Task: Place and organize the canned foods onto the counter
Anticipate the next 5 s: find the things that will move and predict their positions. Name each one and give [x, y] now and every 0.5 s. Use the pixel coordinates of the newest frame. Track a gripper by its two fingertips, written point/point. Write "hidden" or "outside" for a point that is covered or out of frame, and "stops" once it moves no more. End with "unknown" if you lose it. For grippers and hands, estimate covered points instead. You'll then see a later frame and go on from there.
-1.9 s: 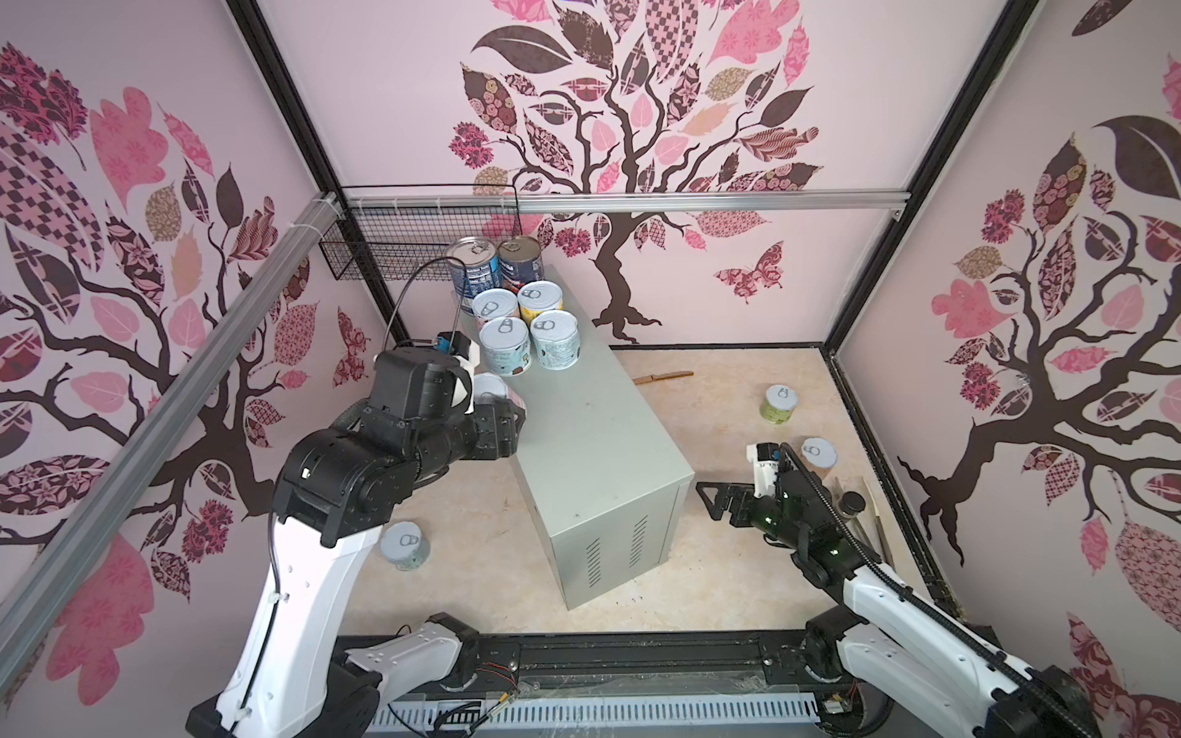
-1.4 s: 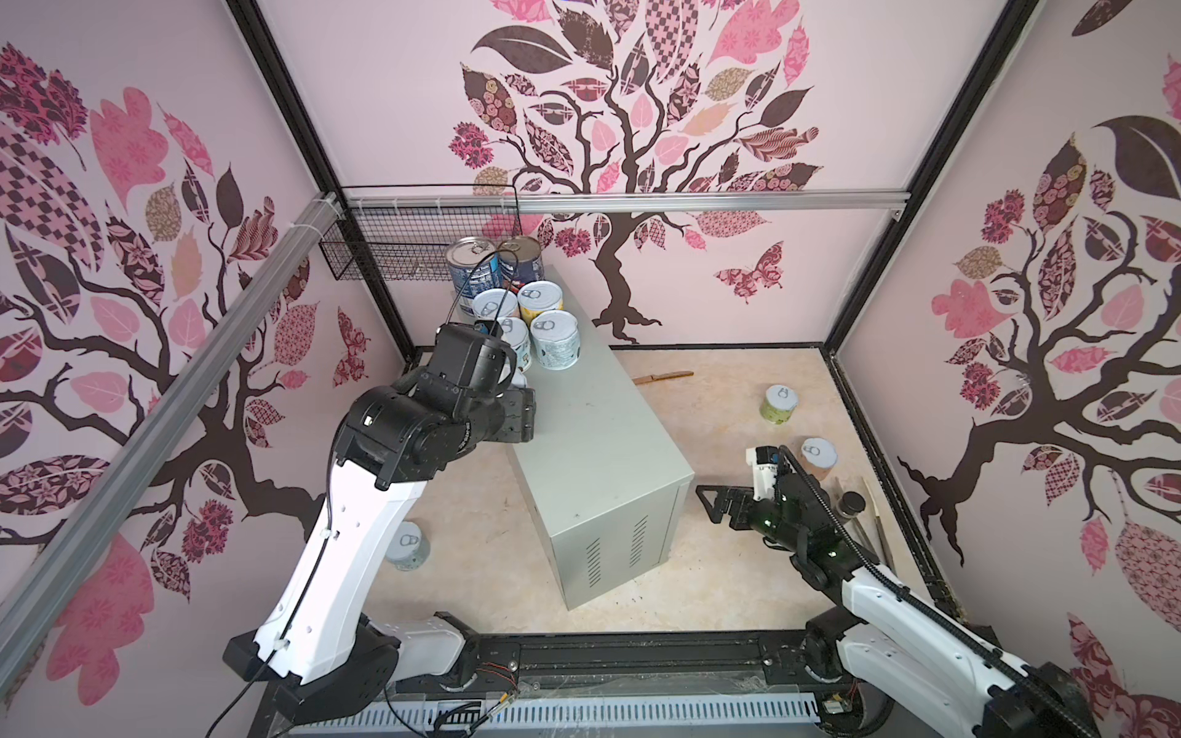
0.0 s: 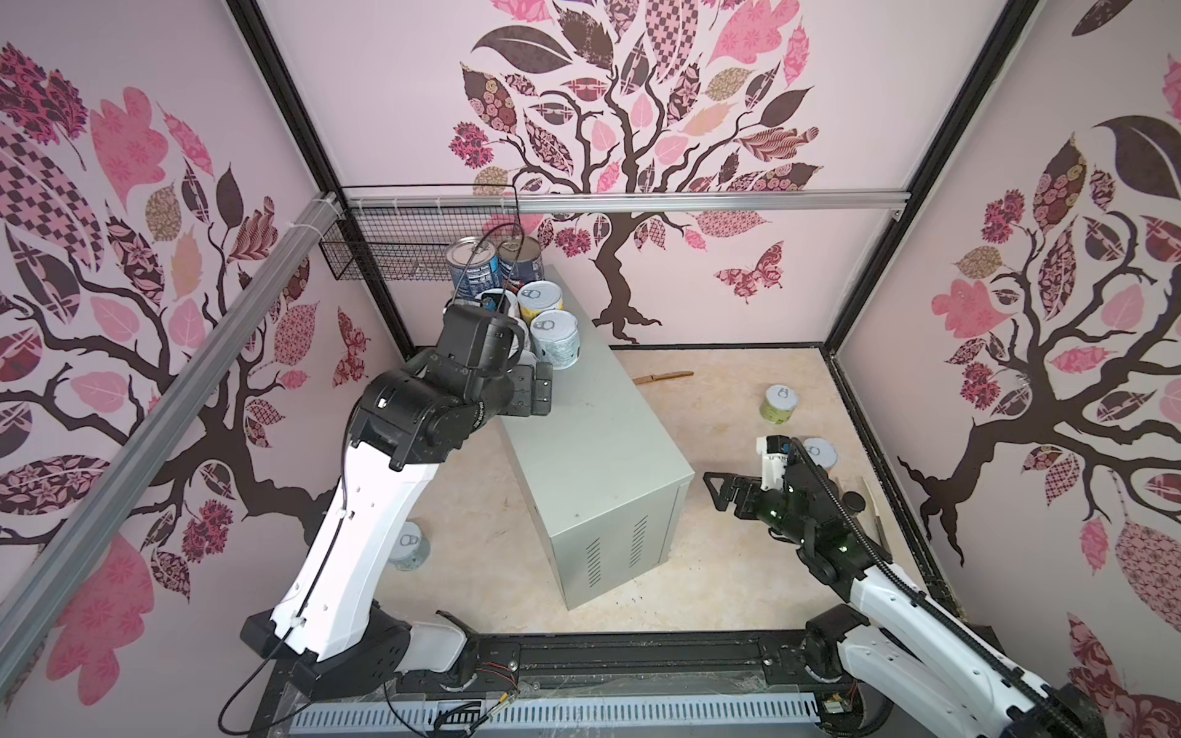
green-label can: [779, 402] [779, 402] [779, 402] hidden [777, 402] [773, 398] [771, 395] [770, 393] hidden hidden [762, 363]
robot's left gripper: [478, 373]/[540, 377] [402, 425]/[469, 414] [415, 480]/[469, 456] [442, 493]/[487, 467] [452, 490]/[497, 467] stops
robot's right gripper: [705, 476]/[739, 479] [722, 441]/[764, 451] [730, 415]/[776, 428] [740, 384]/[782, 400] [763, 392]/[802, 410] [758, 374]/[795, 391] [754, 384]/[791, 399] [755, 392]/[790, 404] [759, 392]/[787, 402] [752, 406]/[782, 416] [737, 368]/[770, 377]

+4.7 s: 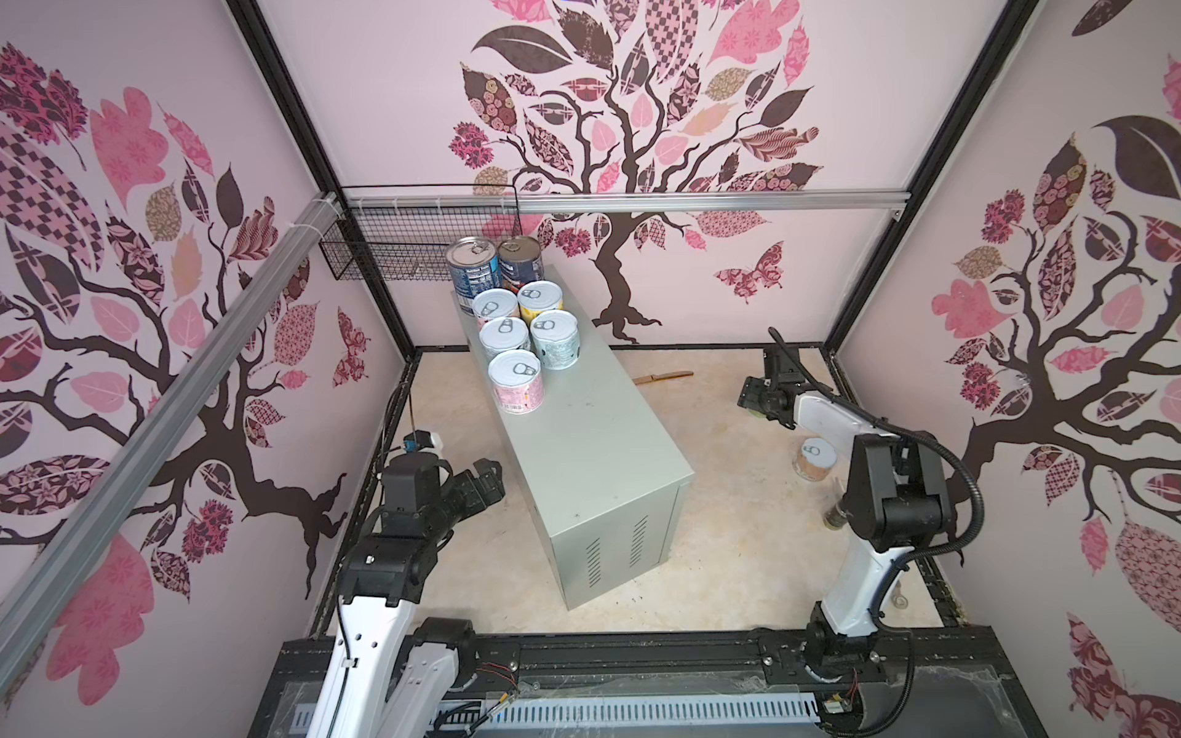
green-label can: hidden [762, 363] [766, 367] [716, 367] [620, 376] [595, 376] [577, 373] stops
robot's right gripper: [746, 393]/[777, 403] [735, 361]/[770, 369] [730, 371]/[767, 370] [681, 378]/[716, 362] [594, 393]/[628, 366] [571, 396]/[604, 369] [555, 387]/[588, 360] [550, 386]/[590, 354] [549, 388]/[590, 352] [597, 385]/[632, 354] [599, 385]/[620, 367]

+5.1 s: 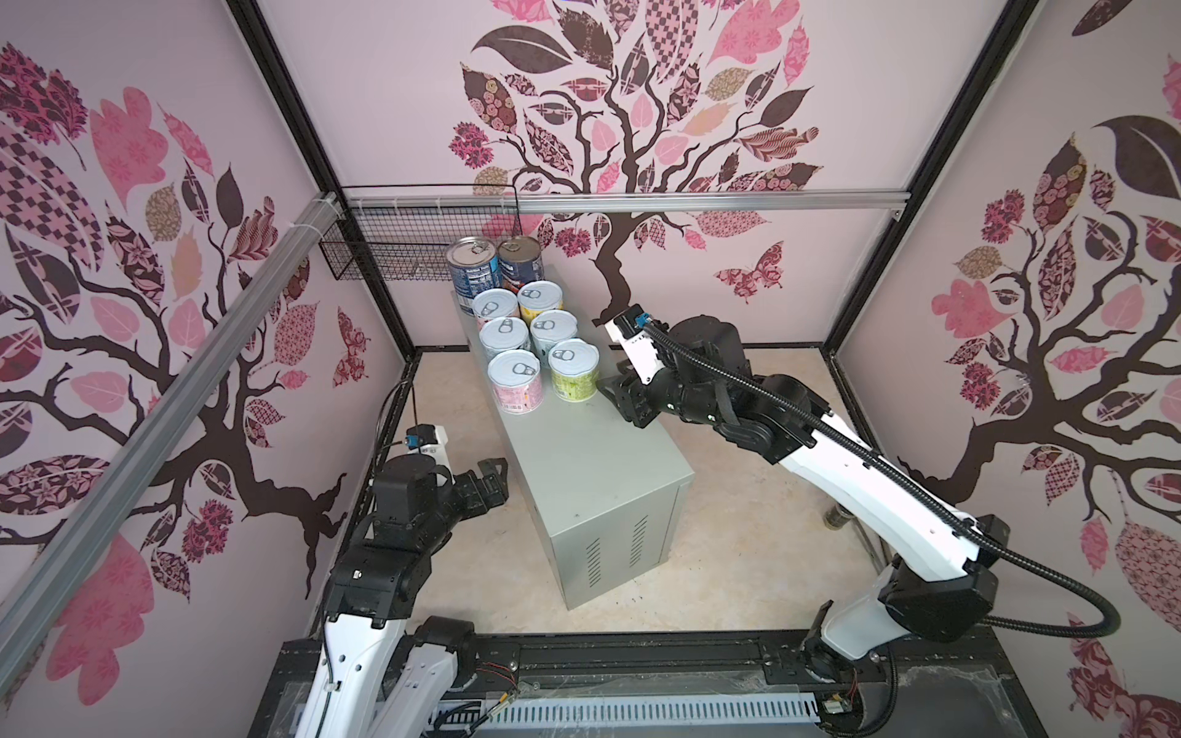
robot's left gripper: [458, 477]/[506, 463] [456, 476]/[505, 461] [451, 487]/[498, 465] [434, 503]/[482, 474] [412, 513]/[459, 480] [402, 539]/[440, 496] [395, 558]/[415, 510] [393, 565]/[407, 517] [398, 570]/[407, 525] stops
robot's right gripper: [598, 383]/[619, 366] [583, 389]/[603, 371] [603, 390]/[633, 366] [706, 395]/[752, 381] [718, 461]/[756, 471] [713, 468]/[748, 482] [704, 473]/[735, 487] [699, 473]/[730, 487] stops

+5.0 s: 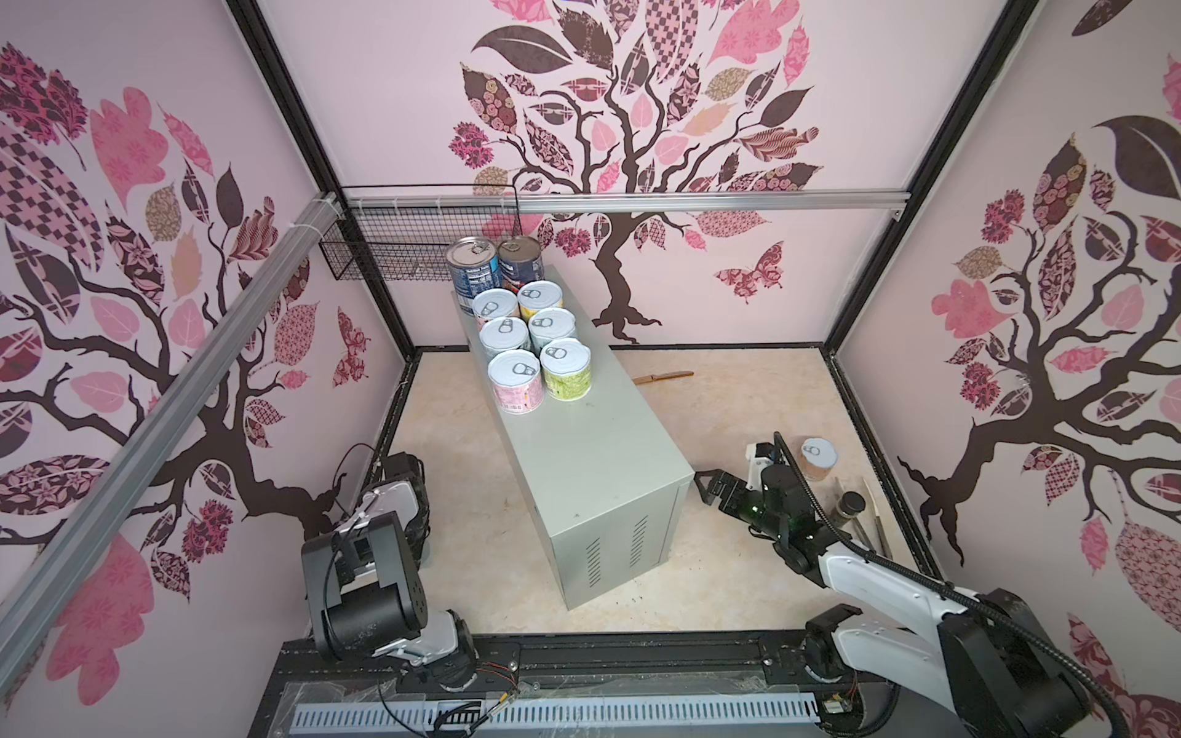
light-blue-label can: [406, 546] hidden hidden [421, 440] [439, 414] [465, 411] hidden hidden hidden [535, 428] [535, 428]
robot's left gripper: [399, 569]/[406, 533] [388, 555]/[403, 518] [380, 484]/[410, 454] [395, 446]/[432, 420] [424, 404]/[468, 387] [465, 418]/[512, 413] [509, 424]/[557, 433] [516, 416]/[563, 425] [511, 411]/[567, 423] [507, 388]/[572, 401] [428, 398]/[498, 396]
robot's right gripper: [695, 476]/[725, 489] [693, 479]/[722, 489] [691, 481]/[719, 489] [691, 481]/[719, 489] [691, 483]/[721, 490] [691, 486]/[723, 493] [691, 489]/[722, 497] [691, 489]/[722, 496] [691, 489]/[722, 496] [694, 479]/[727, 486] [714, 458]/[753, 469]

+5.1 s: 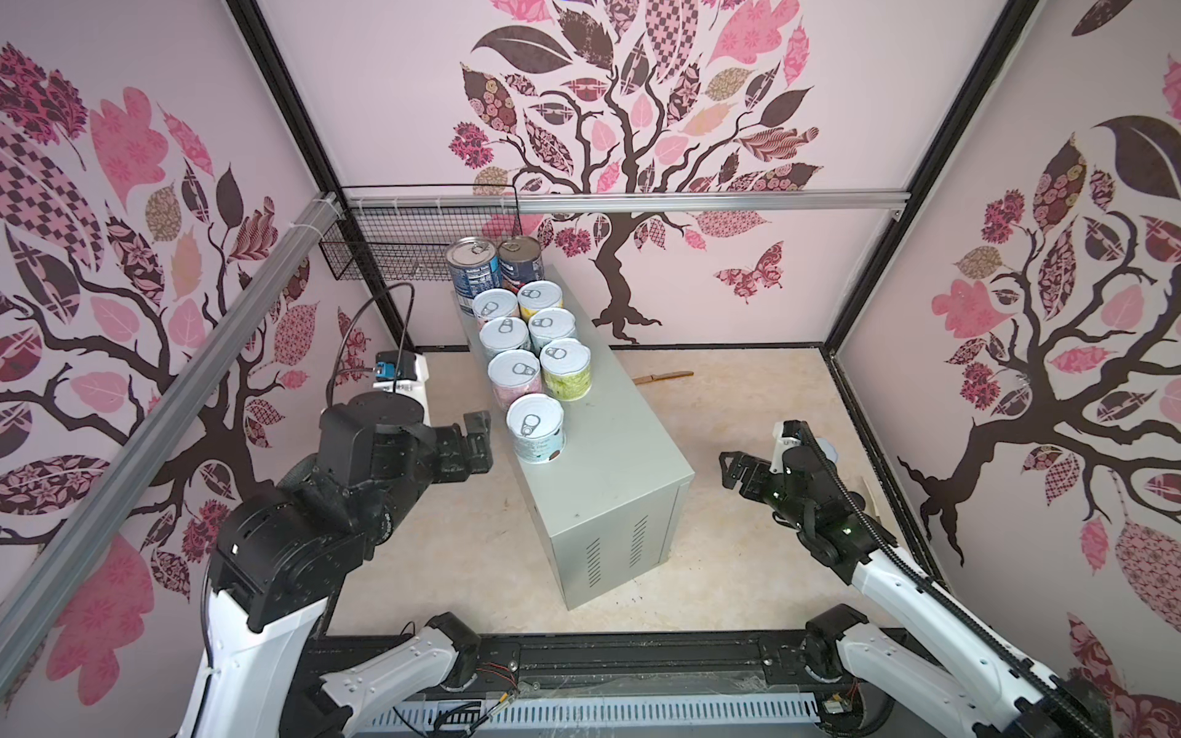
robot's left gripper: [417, 419]/[487, 415] [405, 485]/[468, 469] [457, 517]/[507, 496] [468, 525]/[513, 502] stops
robot's right gripper: [721, 456]/[761, 467] [750, 462]/[797, 480] [790, 452]/[835, 479] [790, 441]/[831, 467] [805, 437]/[846, 465] [793, 440]/[833, 463] [756, 444]/[791, 451] [725, 447]/[757, 449] [696, 472]/[735, 474] [688, 465]/[726, 469] [689, 470]/[721, 472]

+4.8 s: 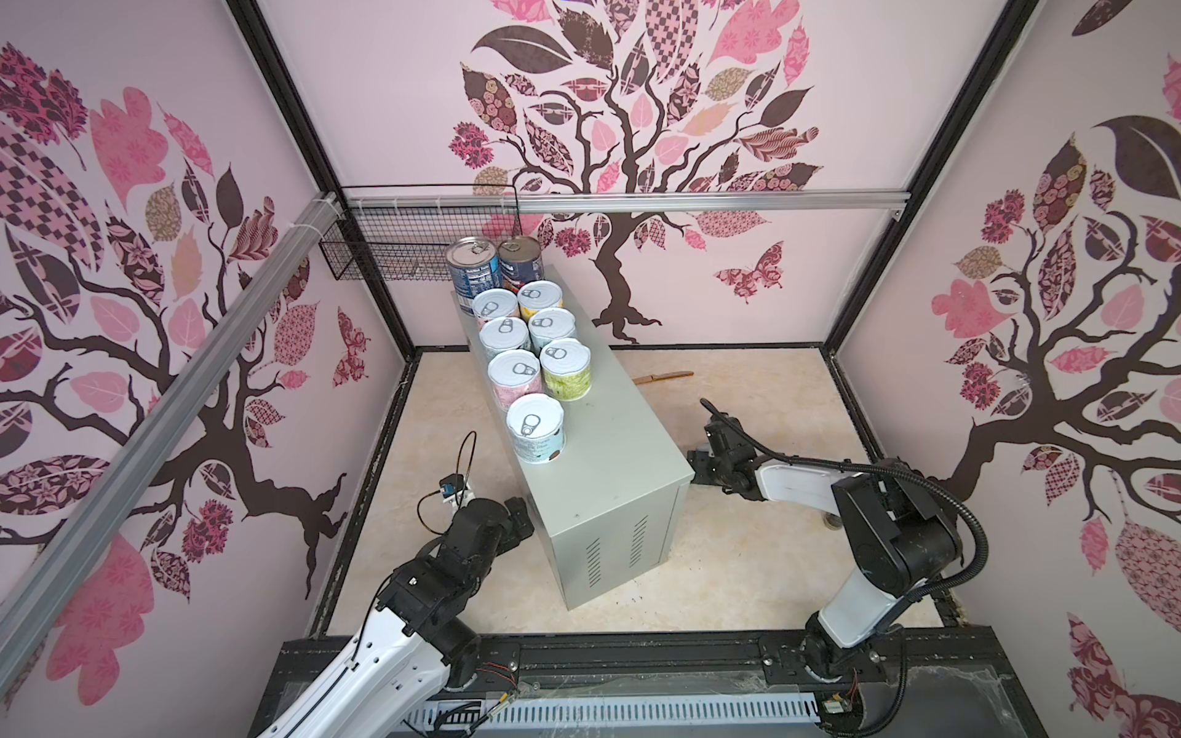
orange-label can: hidden hidden hidden [745, 391] [663, 401] [614, 413] [594, 409] [586, 406] stops
robot's left gripper: [479, 524]/[524, 502] [469, 526]/[515, 503] [444, 511]/[495, 493] [426, 493]/[484, 482] [425, 489]/[485, 480] [430, 484]/[489, 476] [432, 481]/[491, 475] [433, 478]/[492, 474] [459, 463]/[513, 477] [478, 455]/[519, 471] [489, 441]/[524, 454]
robot's right gripper: [687, 466]/[718, 468] [697, 463]/[730, 463] [715, 412]/[751, 410] [713, 398]/[750, 389] [634, 419]/[670, 393] [585, 436]/[618, 405] [564, 425]/[596, 393] [562, 426]/[597, 391] [559, 430]/[598, 391] [582, 423]/[624, 381] [618, 435]/[660, 392]

